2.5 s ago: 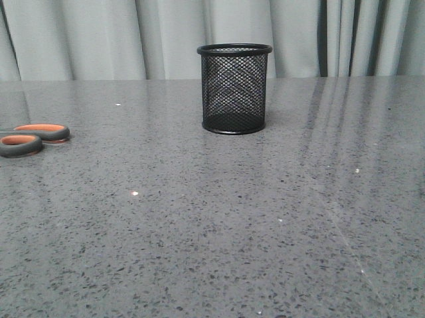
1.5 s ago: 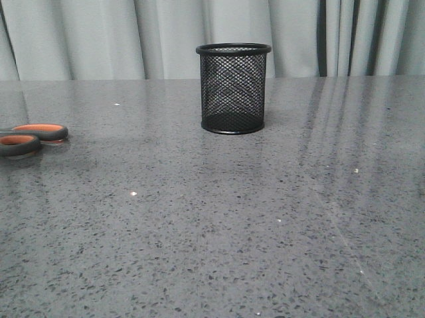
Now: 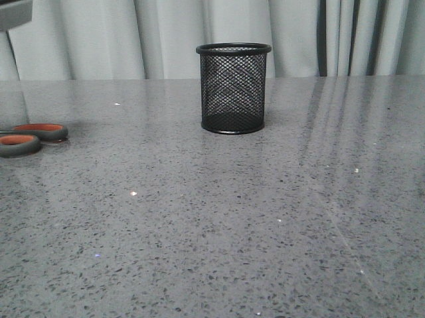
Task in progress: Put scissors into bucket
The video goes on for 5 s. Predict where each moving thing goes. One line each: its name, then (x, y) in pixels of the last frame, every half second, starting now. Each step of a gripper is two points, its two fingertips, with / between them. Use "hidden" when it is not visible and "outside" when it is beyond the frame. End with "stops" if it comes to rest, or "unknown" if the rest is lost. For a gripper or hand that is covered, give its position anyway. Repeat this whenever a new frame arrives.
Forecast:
grey and orange scissors: (27, 139) (27, 139) (31, 138) (33, 138) (34, 138) (35, 137) (36, 137) (39, 115) hidden hidden hidden
left gripper: outside outside outside outside (0, 143)/(5, 126) (1, 143)/(6, 128) (1, 144)/(8, 130) (3, 122)/(11, 111) outside outside outside

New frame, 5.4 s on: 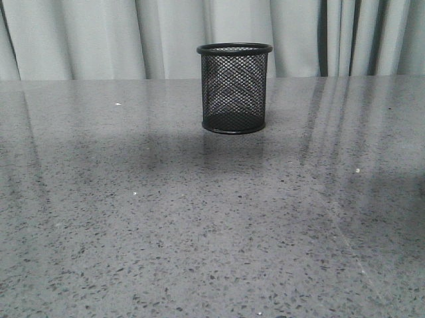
grey and orange scissors: hidden hidden hidden hidden hidden hidden hidden (262, 12) (251, 27) (251, 40) (253, 42)

